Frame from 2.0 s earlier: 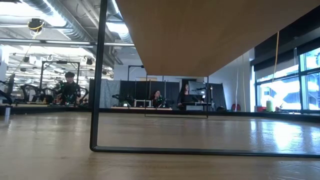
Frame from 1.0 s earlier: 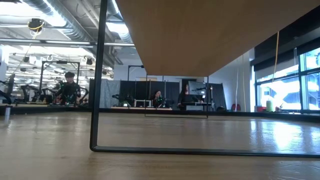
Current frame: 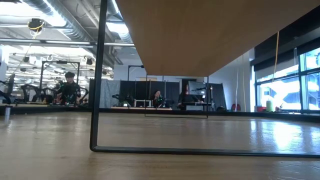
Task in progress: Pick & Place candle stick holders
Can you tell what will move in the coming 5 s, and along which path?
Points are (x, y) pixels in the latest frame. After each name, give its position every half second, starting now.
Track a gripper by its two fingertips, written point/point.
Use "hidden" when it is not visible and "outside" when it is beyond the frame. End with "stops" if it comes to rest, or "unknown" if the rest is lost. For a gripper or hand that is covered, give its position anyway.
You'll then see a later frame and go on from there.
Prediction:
robot's left gripper: outside outside outside outside outside outside (58, 2)/outside outside outside outside outside

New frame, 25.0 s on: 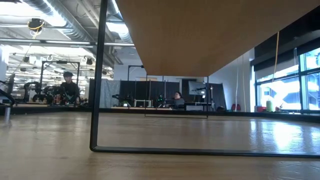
robot's right gripper: outside outside outside outside outside outside outside outside/(280, 8) outside/(288, 9) outside/(279, 12) outside/(279, 8)

